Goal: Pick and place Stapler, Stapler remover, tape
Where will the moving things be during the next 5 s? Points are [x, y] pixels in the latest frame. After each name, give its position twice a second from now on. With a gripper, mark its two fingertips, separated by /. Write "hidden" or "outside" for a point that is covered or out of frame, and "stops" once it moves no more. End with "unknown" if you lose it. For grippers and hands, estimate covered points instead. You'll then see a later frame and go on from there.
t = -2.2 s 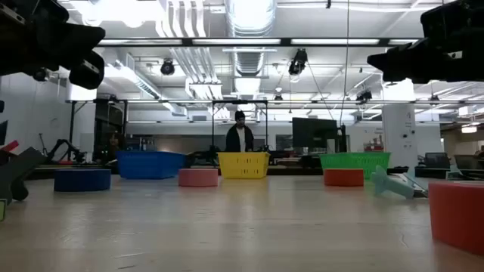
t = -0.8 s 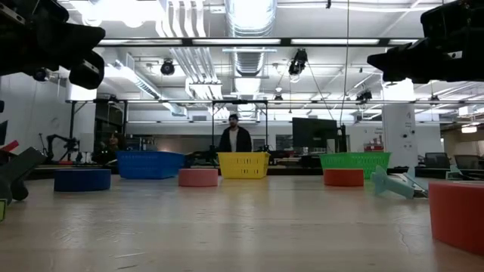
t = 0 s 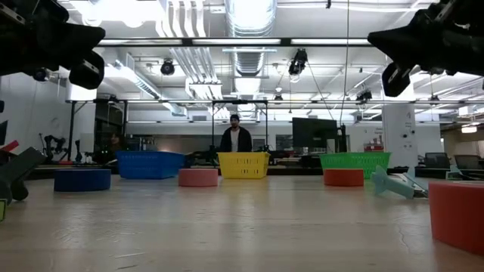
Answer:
orange-red tape roll: [343, 178] [343, 178] [343, 178] [334, 173] [321, 166] [298, 165] [281, 161] [306, 133] [337, 120] [357, 147] hidden
robot's right gripper: [366, 39]/[366, 40] [327, 99]/[331, 116] [327, 147]/[337, 153] [337, 173]/[346, 174] [339, 170]/[344, 172] [308, 156]/[312, 158] [284, 172]/[287, 172] [314, 132]/[317, 131] [338, 119]/[345, 119] [352, 151]/[359, 150] [354, 157]/[361, 154]

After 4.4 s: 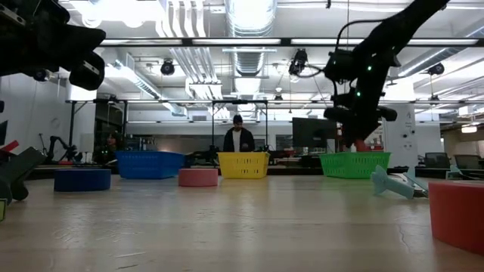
thick red tape roll: [475, 216] [475, 216] [475, 216] [475, 216] [475, 216] [475, 216] [473, 216] [467, 213] [372, 175] [303, 156] [305, 169]
light blue staple remover: [400, 183] [400, 183] [400, 183] [400, 183] [400, 183] [400, 183] [400, 183] [400, 183] hidden [408, 183] [425, 183]
robot's right gripper: [350, 147]/[357, 146] [354, 157]/[361, 155] [349, 147]/[360, 144] [326, 122]/[331, 126] [373, 92]/[358, 110] [446, 115]/[399, 142] outside/[422, 184] [447, 197]/[411, 203] [326, 166]/[323, 165] [302, 133]/[302, 130] [314, 154]/[315, 148]

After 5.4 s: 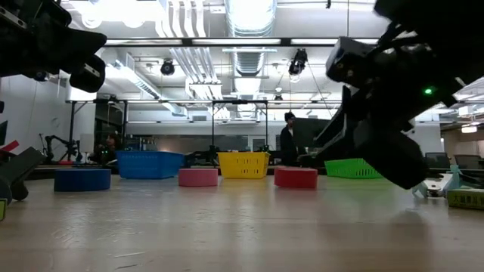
thick red tape roll: [296, 178] [299, 179] [302, 176] [316, 161] [330, 146] [339, 138] hidden hidden hidden hidden hidden
robot's right gripper: [319, 154]/[320, 141] [303, 179]/[301, 163] [296, 179]/[295, 176] [309, 131]/[310, 130] [329, 120]/[331, 120] [334, 147]/[336, 147] [332, 153]/[336, 153] [327, 143]/[336, 143] [306, 118]/[313, 121] [283, 100]/[287, 106] [252, 105]/[251, 111]

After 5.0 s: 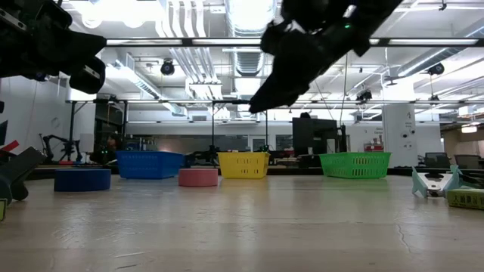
light blue staple remover: [436, 183] [436, 183] [436, 183] [436, 183] [436, 183] [436, 183] [435, 183] [435, 182] [434, 182] [425, 176] [396, 155]
robot's right gripper: [252, 105]/[251, 111] [239, 138]/[237, 144] [345, 138]/[333, 145] [437, 114]/[416, 122] [439, 106]/[421, 114] [457, 134]/[441, 137] [473, 156]/[456, 158] [468, 170]/[449, 170] [458, 177]/[450, 177] [436, 167]/[436, 167] [401, 144]/[401, 144]

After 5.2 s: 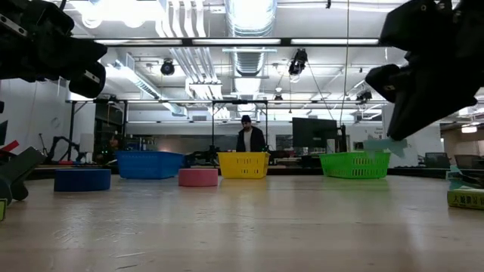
light blue staple remover: [384, 147] [362, 133] [342, 121] [321, 108] [299, 96] [293, 89] [286, 82] [266, 85] [252, 99] [246, 119] hidden
robot's right gripper: [393, 138]/[393, 138] [374, 124]/[374, 124] [354, 112]/[354, 112] [323, 98]/[323, 98] [312, 91]/[312, 91] [311, 90]/[311, 90] [297, 78]/[297, 78] [275, 84]/[275, 84] [253, 94]/[253, 94] [250, 121]/[250, 121] [251, 147]/[251, 147]

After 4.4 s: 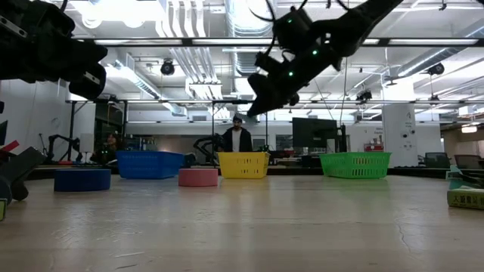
robot's right gripper: [249, 115]/[249, 115] [252, 145]/[252, 145] [254, 148]/[254, 148] [253, 151]/[255, 151] [255, 131]/[260, 133] [286, 115]/[288, 118] [354, 127]/[356, 133] [416, 138]/[418, 143] outside outside outside

